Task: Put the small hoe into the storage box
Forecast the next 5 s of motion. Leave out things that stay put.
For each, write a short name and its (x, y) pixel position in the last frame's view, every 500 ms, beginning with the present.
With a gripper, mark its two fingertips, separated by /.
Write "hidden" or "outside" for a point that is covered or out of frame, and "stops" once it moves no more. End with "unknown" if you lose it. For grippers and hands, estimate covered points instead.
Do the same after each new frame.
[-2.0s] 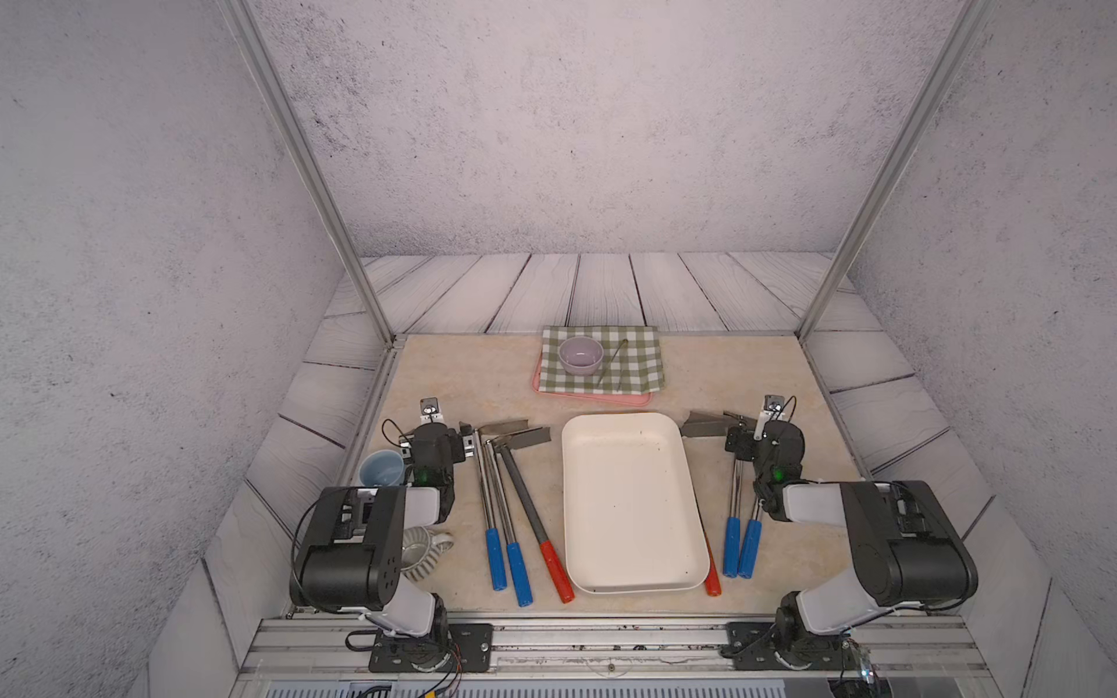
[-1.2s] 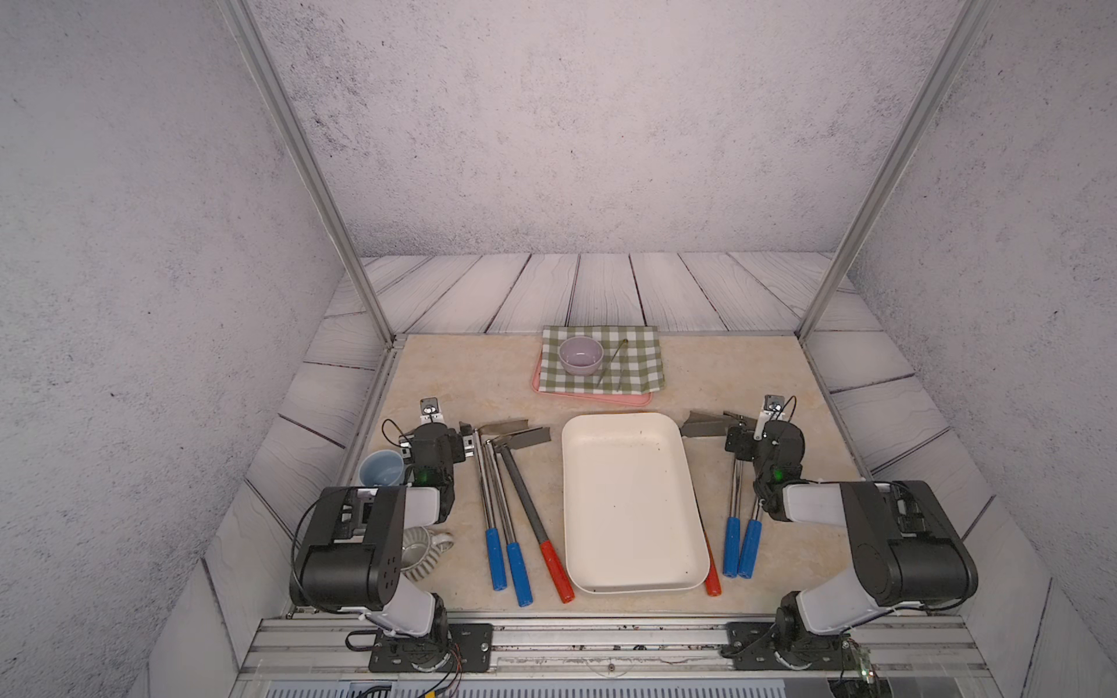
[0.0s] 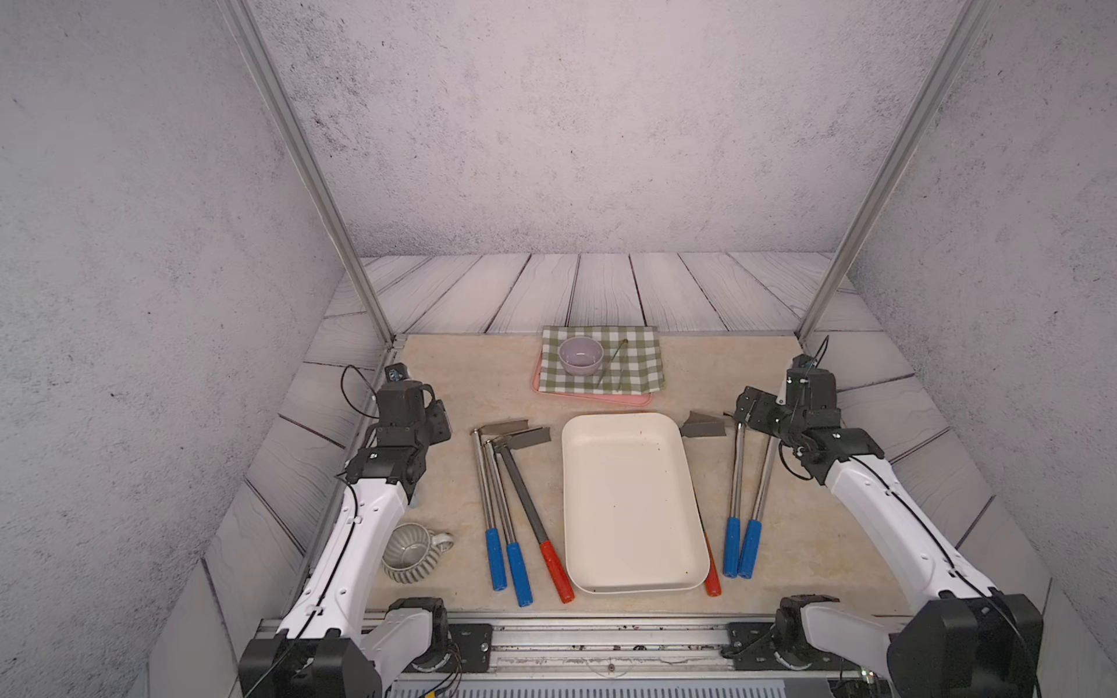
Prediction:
robot's left gripper: (408, 418)/(436, 410) (427, 462)/(453, 453) (453, 468)/(478, 464) stops
robot's right gripper: (741, 398)/(786, 415) (739, 440)/(786, 461) (731, 458)/(769, 472) (720, 462)/(755, 474) (701, 475)/(733, 483) (675, 481)/(705, 484) (683, 457)/(718, 458) (677, 452)/(708, 450) (674, 463)/(700, 461) (676, 468)/(695, 466) (676, 470)/(689, 469)

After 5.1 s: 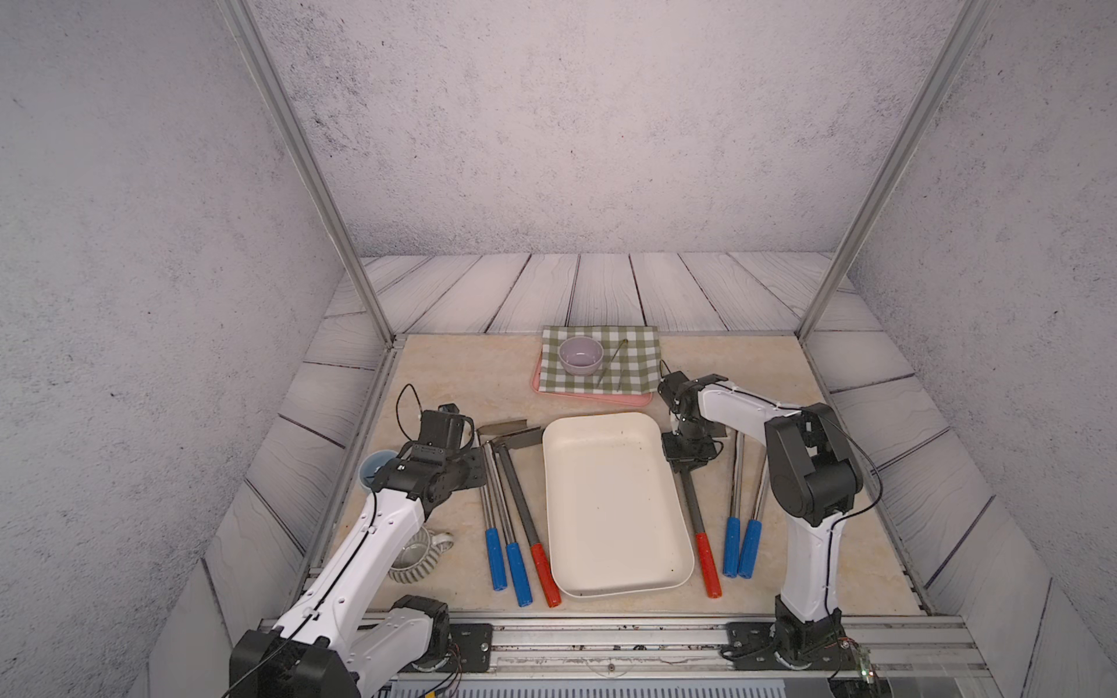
red-handled hoe with wide blade: (696, 503) (703, 499) (714, 482) (698, 479) (624, 493) (592, 502) (586, 501) stops
robot's right gripper: (677, 470)/(689, 469) (680, 469)/(689, 467) (690, 429)/(700, 427) (675, 421)/(686, 421) (604, 442)/(614, 443) (576, 457)/(587, 457) (570, 459)/(579, 460) stops

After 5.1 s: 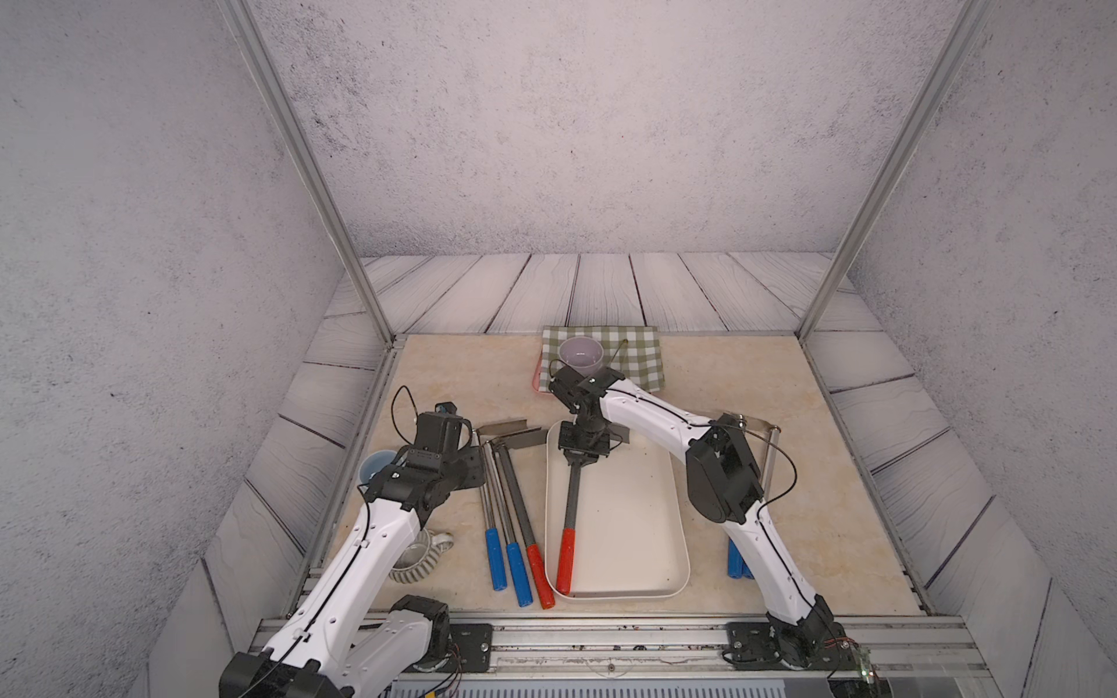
robot's left gripper: (457, 465)/(480, 461) (457, 465)/(481, 461) (461, 464)/(485, 460) (549, 454)/(573, 458) (565, 469)/(588, 476) (586, 464)/(593, 467) (580, 465)/(591, 470) (560, 434)/(580, 441) (520, 457)/(551, 466) (532, 471)/(554, 477) (555, 467)/(556, 467)
robot's right gripper: (570, 463)/(579, 465) (566, 461)/(581, 464) (579, 449)/(599, 452) (655, 455)/(677, 459) (655, 471)/(678, 474) (660, 477)/(683, 480) (660, 479)/(683, 481) (660, 472)/(682, 474) (678, 468)/(702, 472) (683, 478)/(708, 483) (684, 476)/(708, 479)

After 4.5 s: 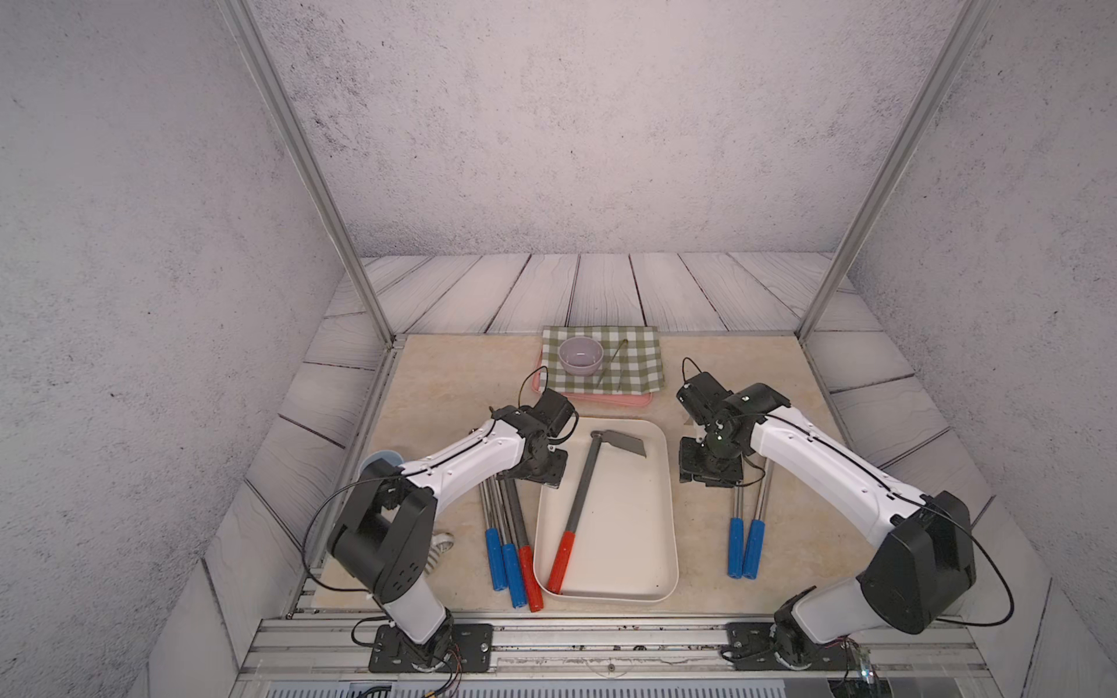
robot's left gripper: (534, 472)/(555, 478) (556, 466)/(557, 467) (564, 467)/(565, 467) (550, 454)/(571, 454) (490, 467)/(511, 464) (498, 477)/(519, 473) (503, 482)/(523, 478) (506, 484)/(524, 481) (510, 484)/(526, 481) (514, 483)/(524, 481) (515, 459)/(525, 457)

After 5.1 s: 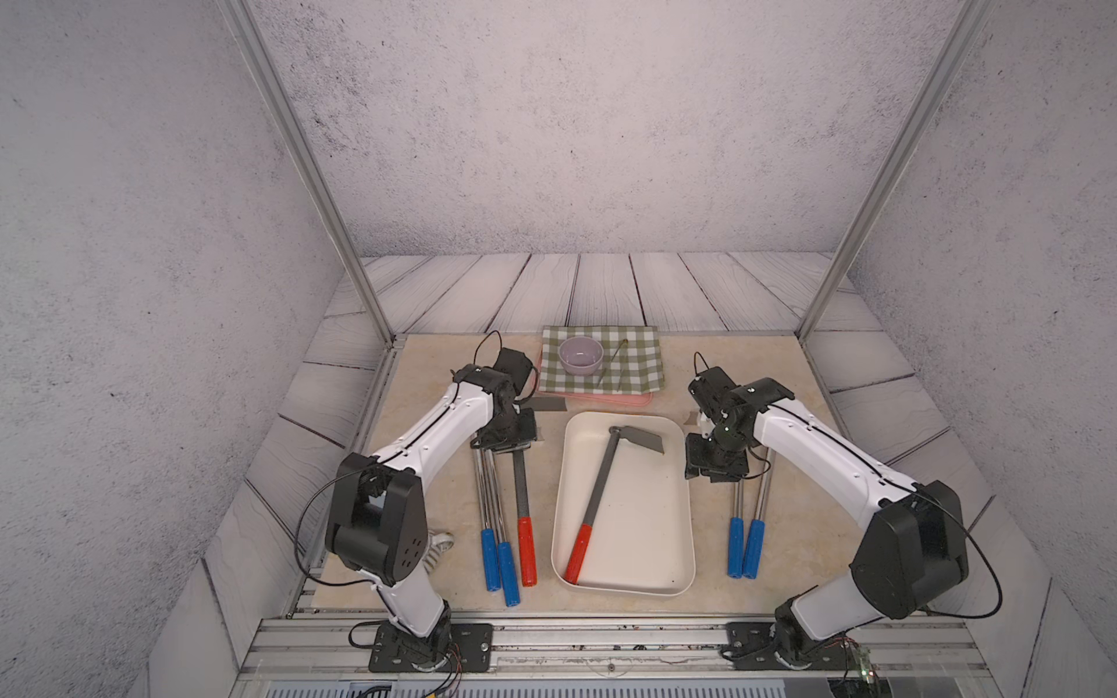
red-handled hoe with narrow blade: (529, 487) (552, 483) (586, 486) (600, 494) stops
robot's left gripper: (514, 449)/(525, 447) (535, 434)/(546, 434) (592, 447)/(603, 448) (605, 455)/(615, 457) stops
robot's right gripper: (687, 476)/(711, 480) (692, 478)/(716, 482) (706, 482)/(731, 487) stops

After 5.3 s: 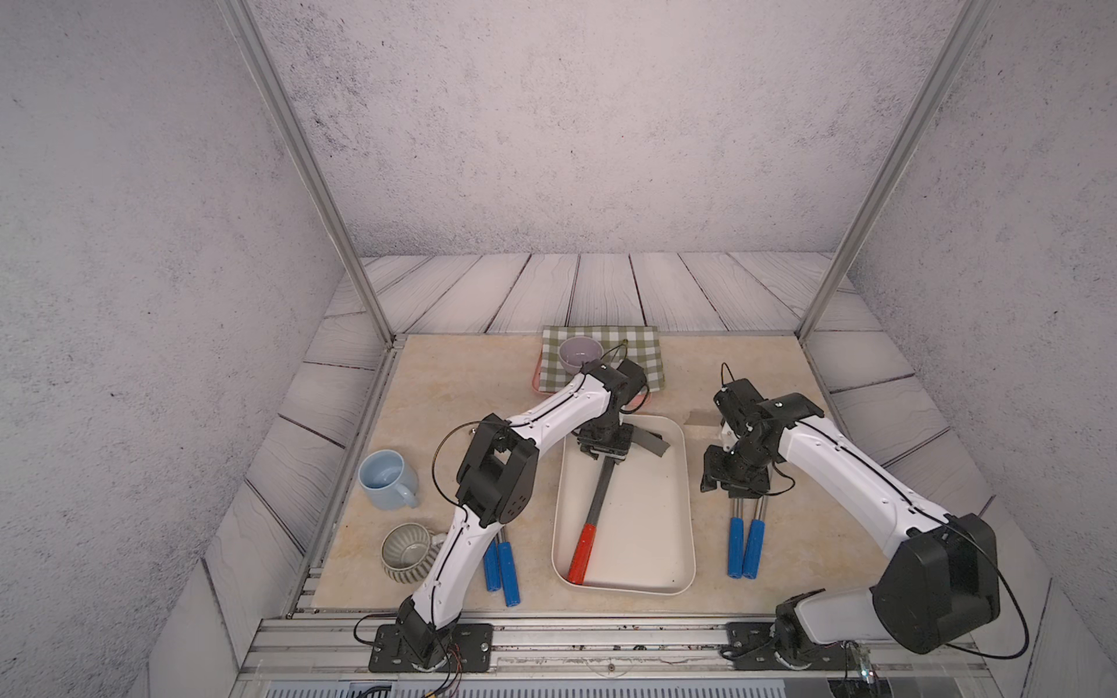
robot's left gripper: (598, 457)/(619, 462) (599, 448)/(622, 453) (577, 434)/(602, 438) (541, 444)/(566, 447) (529, 456)/(554, 459) stops
robot's right gripper: (703, 489)/(729, 495) (703, 489)/(729, 495) (701, 476)/(727, 483) (706, 471)/(734, 477) (726, 473)/(755, 480) (731, 466)/(759, 477) (727, 463)/(754, 476) (728, 461)/(755, 474) (725, 463)/(751, 475) stops

